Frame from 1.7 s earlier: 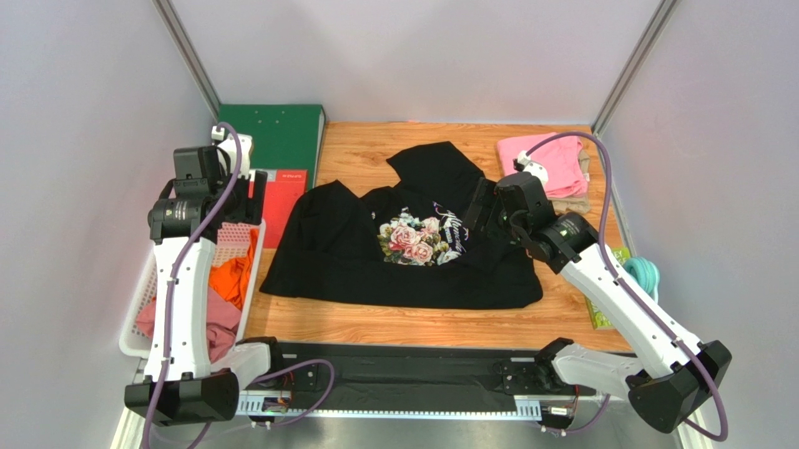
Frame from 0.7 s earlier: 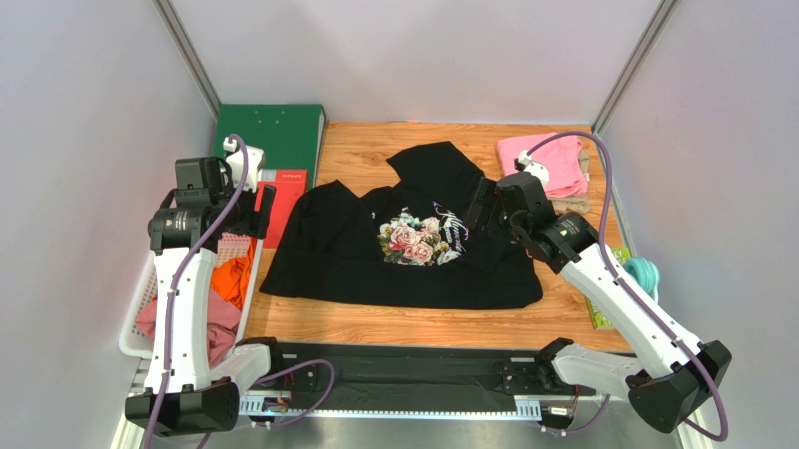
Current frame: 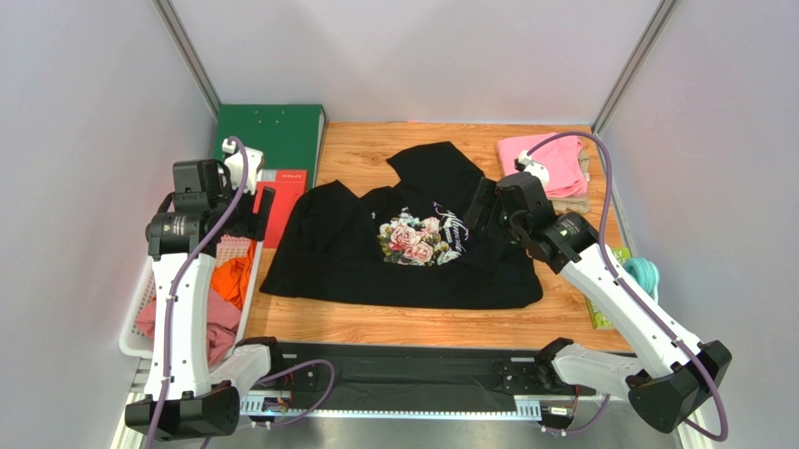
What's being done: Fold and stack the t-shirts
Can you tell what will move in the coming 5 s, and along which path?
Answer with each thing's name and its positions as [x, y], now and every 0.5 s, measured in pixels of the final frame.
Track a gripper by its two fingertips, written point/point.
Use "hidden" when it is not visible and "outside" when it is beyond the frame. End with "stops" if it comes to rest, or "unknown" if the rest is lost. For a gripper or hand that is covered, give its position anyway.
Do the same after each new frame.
robot's left gripper: [232, 213]/[266, 223] [229, 214]/[263, 224] [229, 218]/[263, 228] [230, 223]/[265, 233] [233, 225]/[266, 235] [233, 224]/[267, 234] [237, 238]/[270, 247] [271, 246]/[297, 257] [296, 259]/[318, 272] [301, 253]/[322, 266] [300, 266]/[321, 278]
robot's right gripper: [466, 216]/[503, 228] [466, 216]/[503, 228] [466, 216]/[503, 228] [465, 216]/[502, 228] [466, 217]/[503, 228] [466, 216]/[503, 228] [466, 228]/[503, 239] [451, 238]/[488, 246] [440, 190]/[472, 200] [439, 179]/[468, 189] [452, 182]/[479, 196]

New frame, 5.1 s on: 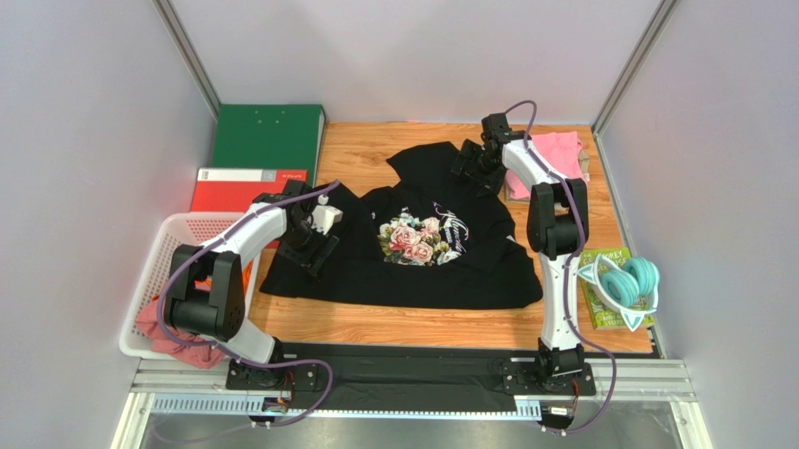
robot's left gripper: [300, 266]/[321, 278] [287, 272]/[309, 287] [281, 280]/[301, 296] [281, 278]/[301, 295] [279, 276]/[299, 293] [279, 275]/[299, 293] [276, 275]/[297, 294] [275, 270]/[296, 289] [276, 269]/[297, 287] [277, 270]/[297, 288] [283, 266]/[303, 284]
robot's right gripper: [453, 181]/[480, 195] [495, 186]/[523, 202] [474, 190]/[505, 204] [479, 262]/[512, 276] [468, 260]/[501, 273] [463, 234]/[494, 248] [448, 194]/[478, 207] [459, 213]/[492, 224] [460, 236]/[493, 246] [464, 243]/[496, 253] [475, 233]/[507, 244]

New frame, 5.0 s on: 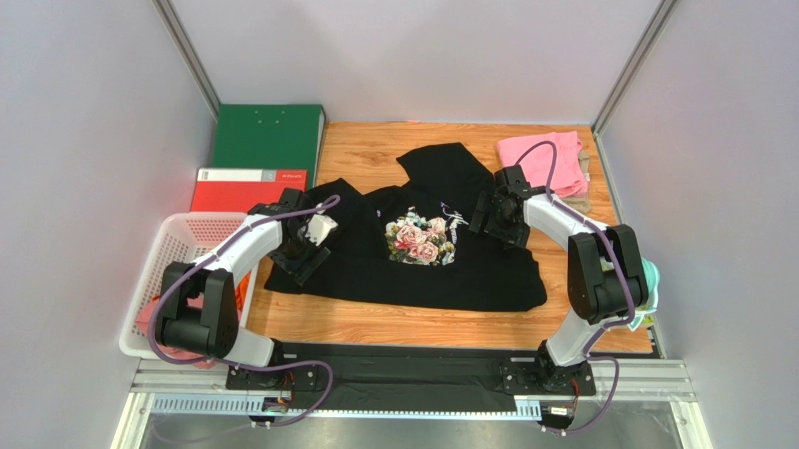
robot's left gripper: [283, 266]/[303, 284] [283, 271]/[303, 288] [288, 257]/[308, 274] [286, 248]/[306, 265] [280, 276]/[297, 292] [278, 268]/[295, 286] [277, 224]/[298, 236] [279, 221]/[299, 231] [287, 215]/[307, 223] [289, 217]/[308, 226] [294, 219]/[303, 223]
robot's right gripper: [474, 235]/[506, 246] [481, 197]/[513, 209] [439, 253]/[472, 259] [449, 269]/[483, 276] [452, 267]/[486, 273] [450, 251]/[485, 257] [430, 146]/[461, 153] [447, 167]/[476, 176] [448, 163]/[475, 173] [452, 163]/[476, 173] [463, 175]/[463, 175]

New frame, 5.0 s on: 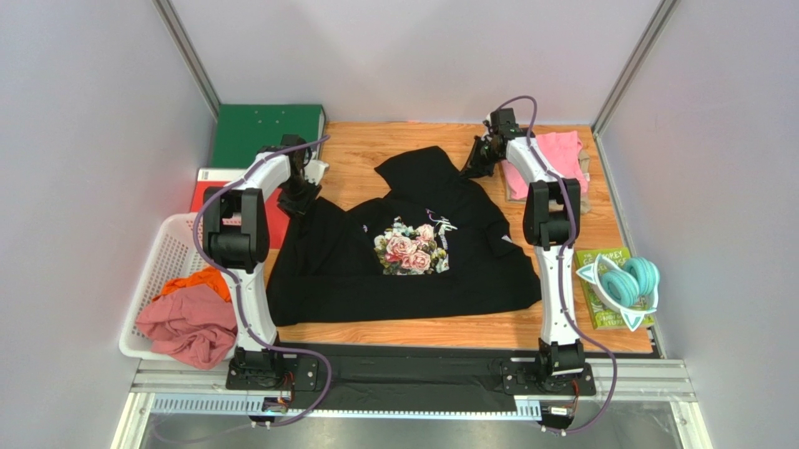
black floral t-shirt: [403, 251] [403, 251] [402, 250] [402, 249] [402, 249] [402, 249] [402, 249] [416, 234] [415, 233] [419, 231] [424, 231]
robot's left gripper: [295, 219]/[303, 223] [298, 222]/[298, 222] [287, 213]/[287, 213] [283, 220]/[283, 220] [282, 220]/[282, 220] [282, 220]/[282, 220] [281, 219]/[281, 219] [276, 214]/[276, 214] [279, 199]/[279, 199] [274, 207]/[280, 210] [286, 181]/[308, 194]
robot's right gripper: [462, 176]/[462, 176] [464, 178]/[464, 178] [502, 139]/[502, 139] [473, 171]/[483, 178] [470, 174]/[478, 180] [468, 175]/[472, 178] [471, 172]/[471, 172] [501, 145]/[501, 145] [499, 146]/[499, 146] [520, 146]/[520, 146] [515, 143]/[515, 143]

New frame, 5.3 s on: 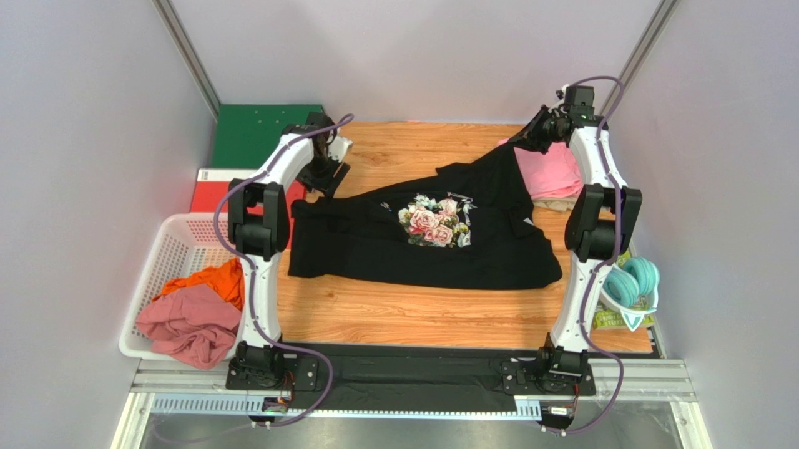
robot's left gripper: [313, 192]/[331, 201] [323, 204]/[326, 205] [324, 206]/[324, 206] [300, 169]/[300, 169] [293, 211]/[307, 216] [293, 192]/[305, 197] [298, 201]/[298, 201] [288, 197]/[301, 202] [292, 208]/[302, 211] stops

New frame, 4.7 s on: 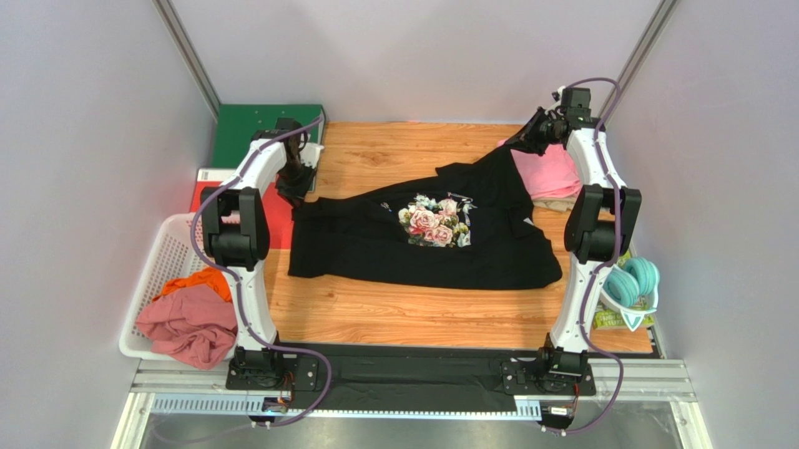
black floral t-shirt: [428, 231] [428, 231] [428, 231] [425, 228] [424, 211] [426, 201] [428, 181] [431, 181] [432, 239] [419, 223] [422, 202]
robot's left gripper: [296, 206]/[302, 208] [292, 205]/[301, 208] [298, 207]/[298, 207] [284, 185]/[284, 185] [273, 179]/[273, 179] [276, 181]/[276, 181] [260, 140]/[260, 140] [191, 126]/[191, 126] [170, 166]/[170, 166] [227, 124]/[227, 124] [275, 136]/[275, 136]
robot's right gripper: [509, 145]/[509, 145] [508, 145]/[508, 145] [508, 145]/[508, 145] [509, 144]/[509, 144] [535, 128]/[535, 128] [537, 128]/[537, 128] [564, 89]/[564, 89] [622, 113]/[622, 113] [702, 125]/[702, 125] [582, 67]/[582, 67] [552, 114]/[552, 114]

